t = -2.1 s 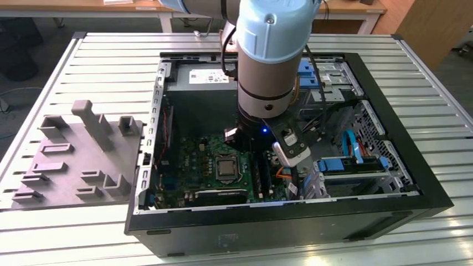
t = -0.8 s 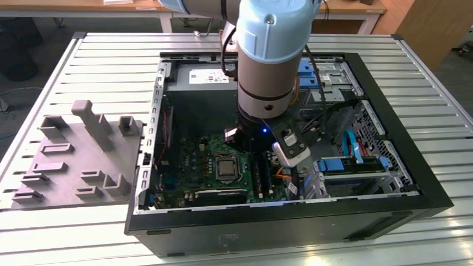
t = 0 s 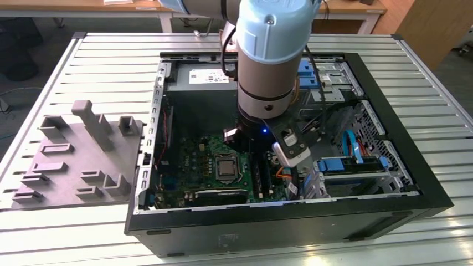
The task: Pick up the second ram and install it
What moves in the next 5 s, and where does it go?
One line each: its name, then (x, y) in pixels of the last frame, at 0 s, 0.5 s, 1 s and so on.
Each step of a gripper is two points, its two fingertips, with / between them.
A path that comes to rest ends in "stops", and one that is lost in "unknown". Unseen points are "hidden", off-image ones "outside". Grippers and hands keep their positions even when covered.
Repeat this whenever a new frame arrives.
gripper: (264, 168)/(259, 168) (265, 165)/(260, 165) (266, 160)/(260, 161) (266, 158)/(261, 158) (266, 157)/(261, 157) (266, 157)/(261, 157) (266, 157)/(262, 157) (264, 157)/(263, 157) (264, 156)/(263, 156) stops

